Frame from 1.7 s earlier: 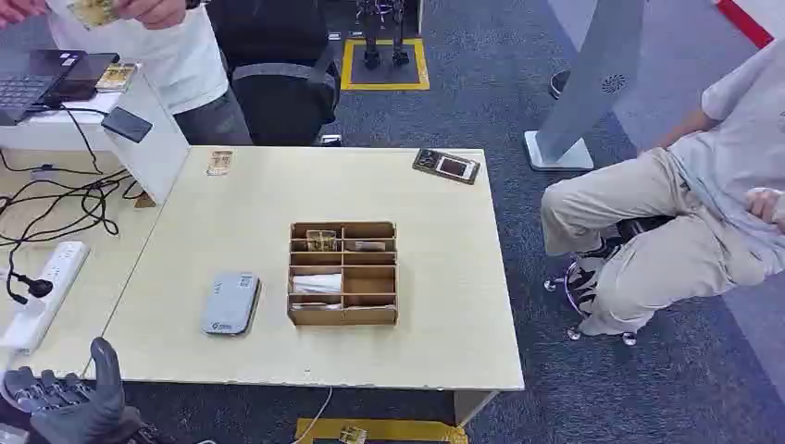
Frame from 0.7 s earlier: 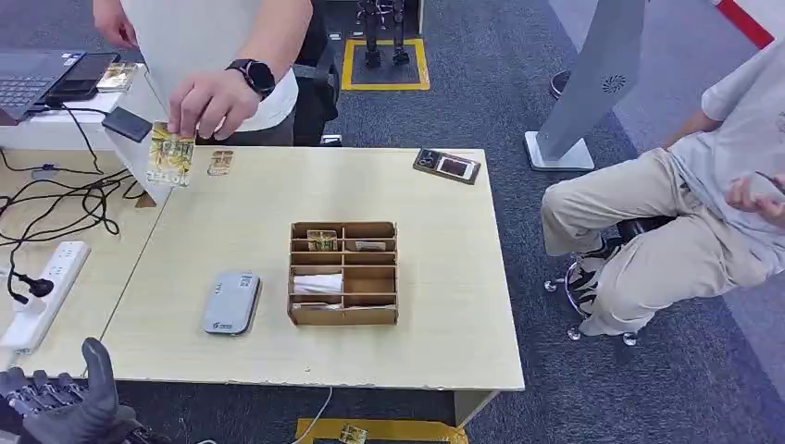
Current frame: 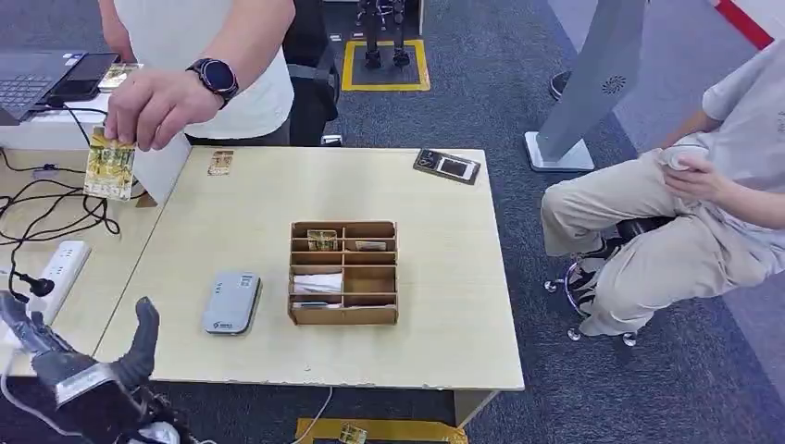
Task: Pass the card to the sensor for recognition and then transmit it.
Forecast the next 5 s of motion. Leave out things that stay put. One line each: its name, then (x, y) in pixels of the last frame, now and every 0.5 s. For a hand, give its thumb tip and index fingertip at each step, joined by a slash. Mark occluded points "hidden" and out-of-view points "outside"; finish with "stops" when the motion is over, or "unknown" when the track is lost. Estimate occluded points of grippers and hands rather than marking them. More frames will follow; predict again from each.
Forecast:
gold card: (110, 164) (98, 187) (85, 209) (72, 232) (71, 231) (69, 226) (83, 243) (133, 262) (163, 277) (197, 276) (197, 270)
round white device: (686, 158) (686, 150) (686, 142) (686, 134) (691, 140) (664, 188) (639, 206) (623, 207) (604, 198) (570, 177) (563, 183)
robot hand: (143, 299)/(36, 314) (119, 282)/(44, 289) (94, 264)/(53, 264) (69, 247)/(61, 239) (65, 244)/(56, 239) (59, 240)/(51, 233) (83, 248)/(80, 239) (129, 270)/(124, 261) (158, 284)/(153, 275) (191, 283)/(186, 274) (192, 276)/(186, 267)
standing person's right-side hand with watch: (118, 130)/(110, 137) (105, 154)/(100, 161) (93, 178)/(89, 184) (81, 202)/(79, 207) (115, 179)/(106, 190) (251, 224)/(275, 231) (222, 277)/(245, 283) (212, 274)/(237, 281) (211, 273)/(235, 281) (211, 270)/(236, 280) (213, 270)/(246, 277)
standing person's left-side hand: (131, 55)/(126, 63) (132, 55)/(127, 62) (133, 54)/(128, 62) (134, 54)/(129, 61) (134, 55)/(129, 63) (135, 56)/(130, 63) (137, 39)/(135, 47) (138, 47)/(135, 55) (141, 53)/(138, 62) stops
seated person's hand: (679, 159)/(664, 170) (680, 152)/(663, 161) (681, 144)/(663, 153) (682, 136)/(662, 144) (684, 142)/(666, 148) (654, 190)/(649, 200) (630, 211)/(629, 218) (613, 210)/(615, 218) (593, 202)/(596, 211) (559, 182)/(561, 189) (552, 187)/(557, 194)

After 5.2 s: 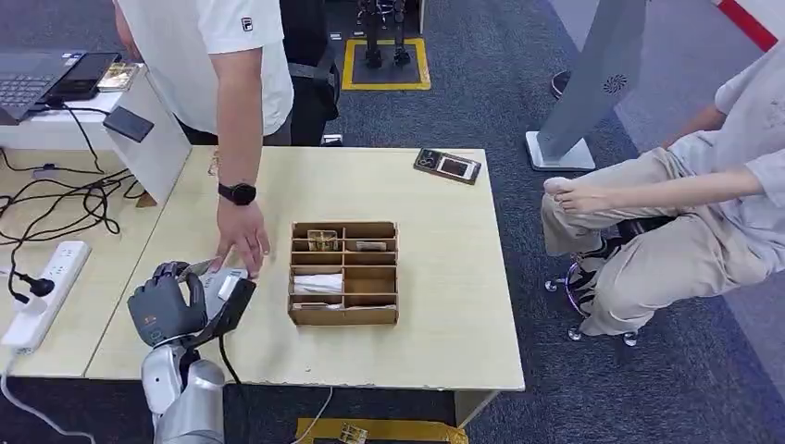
gold card: (196, 270) (204, 277) (224, 278) (233, 277) (217, 263) (199, 222) (193, 192) (190, 160) (184, 127) (179, 118) (199, 130)
round white device: (561, 188) (565, 202) (565, 206) (571, 194) (606, 129) (616, 94) (618, 87) (640, 85) (671, 88) (703, 95) (723, 104)
robot hand: (193, 276)/(186, 266) (198, 283)/(191, 275) (222, 287)/(217, 278) (235, 288)/(229, 279) (215, 275)/(206, 270) (200, 235)/(189, 233) (194, 207)/(181, 206) (198, 193)/(171, 187) (208, 197)/(167, 176) (222, 232)/(176, 187) (263, 284)/(206, 206)
standing person's right-side hand with watch: (213, 270)/(253, 276) (213, 269)/(240, 275) (214, 269)/(247, 272) (217, 266)/(252, 271) (220, 256)/(248, 268) (210, 208)/(222, 224) (202, 178)/(208, 190) (202, 153)/(210, 160) (197, 125)/(204, 131) (185, 118)/(188, 126) (199, 129)/(199, 141)
seated person's hand: (549, 191)/(556, 199) (552, 197)/(556, 209) (554, 202)/(556, 212) (562, 191)/(562, 201) (607, 121)/(590, 134) (620, 84)/(597, 97) (625, 74)/(597, 88) (652, 72)/(619, 86) (687, 79)/(653, 89) (720, 94)/(687, 93) (738, 105)/(709, 99)

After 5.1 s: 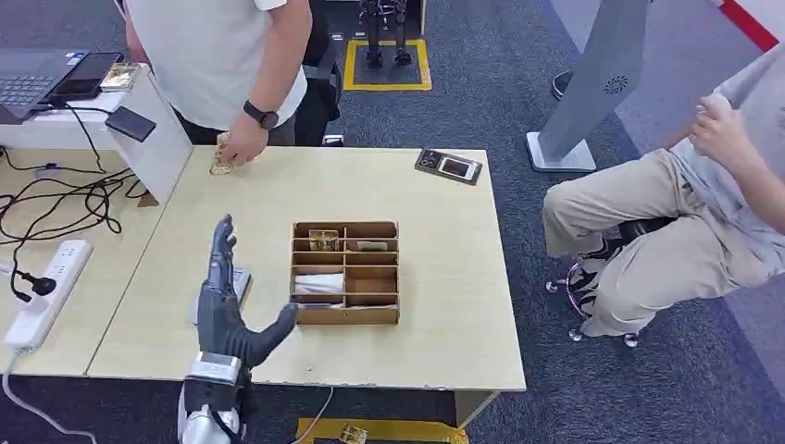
round white device: (718, 108) (692, 120) (679, 123) (673, 128) (672, 130) (672, 131) (670, 133) (662, 138) (654, 142) stops
robot hand: (293, 308)/(228, 217) (336, 337)/(309, 264) (320, 329)/(321, 271) (298, 303)/(285, 242) (306, 307)/(278, 239) (323, 318)/(278, 242) (335, 328)/(282, 247) (331, 337)/(297, 263) (328, 346)/(313, 280) (312, 315)/(280, 253) (294, 310)/(265, 253)
standing person's right-side hand with watch: (222, 146)/(222, 161) (210, 167)/(217, 180) (200, 159)/(210, 173) stops
standing person's left-side hand: (147, 56)/(142, 64) (146, 56)/(141, 64) (131, 56)/(126, 64) (121, 53)/(116, 61) (118, 52)/(113, 59) (117, 51)/(112, 58) (114, 49)/(108, 58) (100, 42)/(98, 58) (86, 36)/(88, 58) stops
seated person's hand: (729, 103)/(703, 101) (693, 118)/(676, 123) (686, 118)/(666, 126) (680, 125)/(661, 137) (681, 128)/(659, 136) (683, 130)/(658, 132) (683, 132)/(656, 130) (670, 136)/(647, 137) (657, 140)/(638, 145) (659, 145)/(639, 152) (656, 146)/(637, 152)

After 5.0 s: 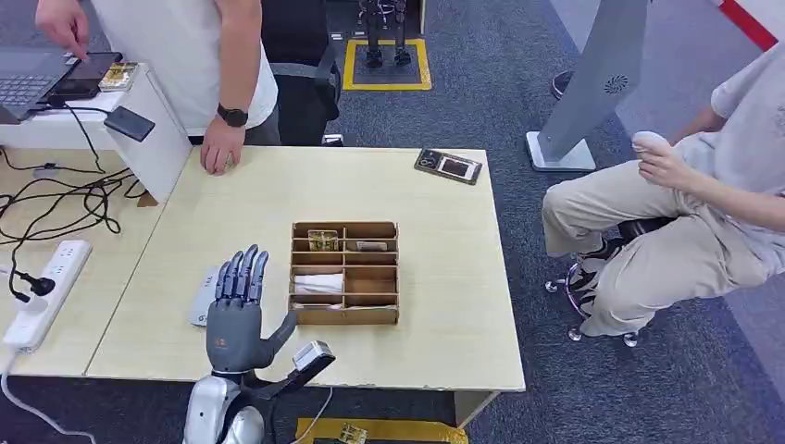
round white device: (651, 145) (675, 131) (662, 137) (646, 149) (638, 154) (632, 156) (630, 157) (626, 156) (612, 157) (605, 156) (603, 157)
robot hand: (294, 310)/(265, 253) (288, 305)/(226, 253) (316, 313)/(253, 251) (321, 325)/(277, 260) (324, 335)/(303, 271) (315, 331)/(296, 268) (302, 322)/(281, 259) (305, 321)/(288, 256) (309, 324)/(294, 262) stops
standing person's right-side hand with watch: (202, 163)/(210, 173) (202, 163)/(210, 173) (235, 177)/(240, 196) (285, 210)/(304, 229) (290, 223)/(309, 244) (292, 224)/(310, 234) (291, 221)/(306, 228) stops
standing person's left-side hand: (86, 37)/(86, 59) (88, 39)/(88, 61) (81, 28)/(76, 42) (102, 18)/(100, 33) (117, 18)/(116, 32) (123, 20)/(122, 34) stops
seated person's hand: (656, 146)/(637, 152) (694, 129)/(661, 125) (679, 135)/(649, 132) (658, 147)/(632, 151) (647, 152)/(625, 156) (640, 155)/(619, 161) (637, 155)/(617, 162) (633, 155)/(613, 162) (618, 155)/(599, 162) (612, 152)/(591, 158) (611, 153)/(590, 159)

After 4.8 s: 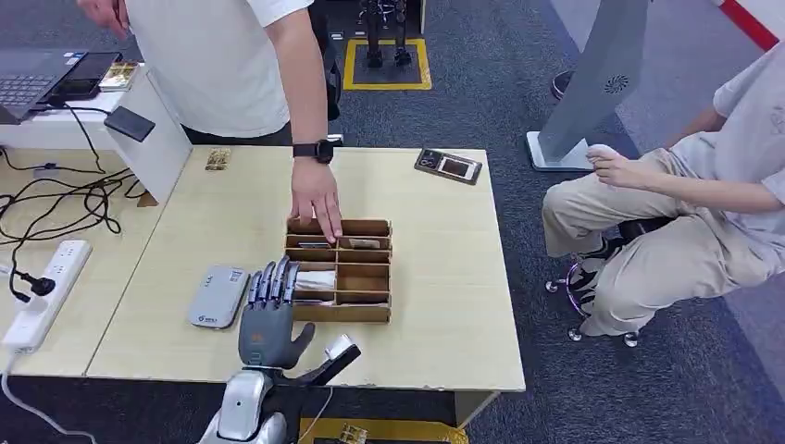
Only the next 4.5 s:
gold card: (309, 303) (309, 303) (310, 294) (305, 295) (300, 296) (253, 278) (227, 243) (228, 226) (224, 163) (212, 161)
round white device: (602, 157) (605, 157) (607, 155) (619, 139) (632, 124) (630, 117) (616, 105) (618, 102) (630, 110) (700, 126)
robot hand: (312, 325)/(296, 262) (309, 318)/(296, 256) (302, 299)/(299, 287) (298, 300)/(295, 288) (294, 302)/(291, 289) (240, 282)/(231, 274) (224, 254)/(213, 251) (227, 232)/(212, 235) (242, 223)/(212, 235) (232, 249)/(205, 261)
standing person's right-side hand with watch: (291, 220)/(304, 226) (291, 220)/(304, 226) (290, 220)/(303, 226) (289, 218)/(302, 224) (288, 216)/(302, 223) (298, 209)/(308, 220) (245, 233)/(245, 240) (242, 213)/(239, 220) (231, 152)/(238, 156) (217, 153)/(227, 168)
standing person's left-side hand: (126, 23)/(125, 37) (126, 23)/(125, 37) (126, 23)/(125, 37) (125, 23)/(123, 37) (124, 23)/(121, 37) (123, 25)/(120, 38) (128, 25)/(126, 39) (128, 25)/(126, 39) (128, 25)/(126, 39) (113, 22)/(108, 36)
seated person's hand: (610, 153)/(590, 159) (612, 153)/(591, 159) (614, 152)/(594, 158) (630, 135)/(605, 141) (646, 118)/(617, 124) (637, 113)/(616, 125) (618, 103)/(597, 113) (623, 97)/(597, 107) (638, 105)/(611, 114) (710, 123)/(678, 128)

